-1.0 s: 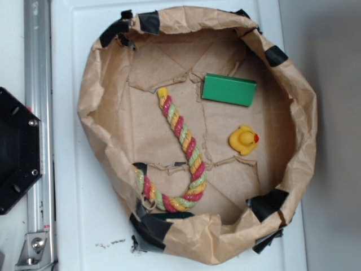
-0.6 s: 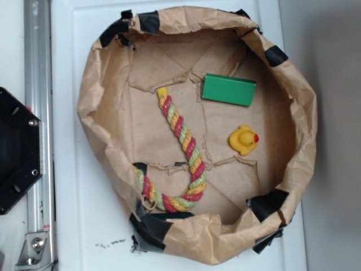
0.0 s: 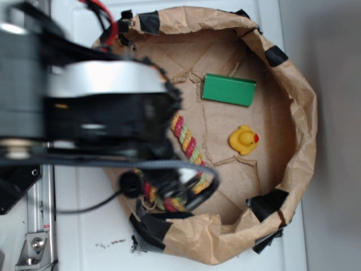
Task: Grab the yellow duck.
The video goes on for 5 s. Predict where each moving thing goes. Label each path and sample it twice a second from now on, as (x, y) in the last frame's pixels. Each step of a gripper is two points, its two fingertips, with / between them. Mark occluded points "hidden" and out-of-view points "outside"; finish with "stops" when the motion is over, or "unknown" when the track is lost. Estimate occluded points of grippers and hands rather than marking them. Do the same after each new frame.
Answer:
yellow rubber duck: (244, 140) (244, 140) hidden hidden hidden hidden (260, 119) hidden hidden (235, 118) (214, 119)
black robot gripper: (151, 110)/(158, 165) (202, 103)/(204, 155) (222, 88)/(221, 138) (232, 90)/(230, 139) (235, 100)/(230, 148) (237, 112)/(228, 159) (246, 119)/(236, 165) (240, 102)/(228, 148) (240, 89)/(230, 136) (241, 85)/(237, 130) (224, 86)/(223, 132)

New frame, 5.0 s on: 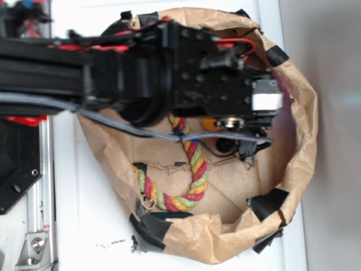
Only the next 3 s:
yellow rubber duck: (214, 119) hidden hidden hidden (197, 115) (208, 114) (215, 113)
multicolored twisted rope: (178, 160) (178, 160) (178, 160) (177, 160) (177, 160) (173, 162) (170, 164)
black robot gripper: (224, 86)/(223, 132) (212, 82)/(210, 134) (200, 79)/(197, 137) (192, 66)/(191, 121) (199, 82)/(199, 128) (206, 75)/(205, 126) (210, 71)/(209, 125)

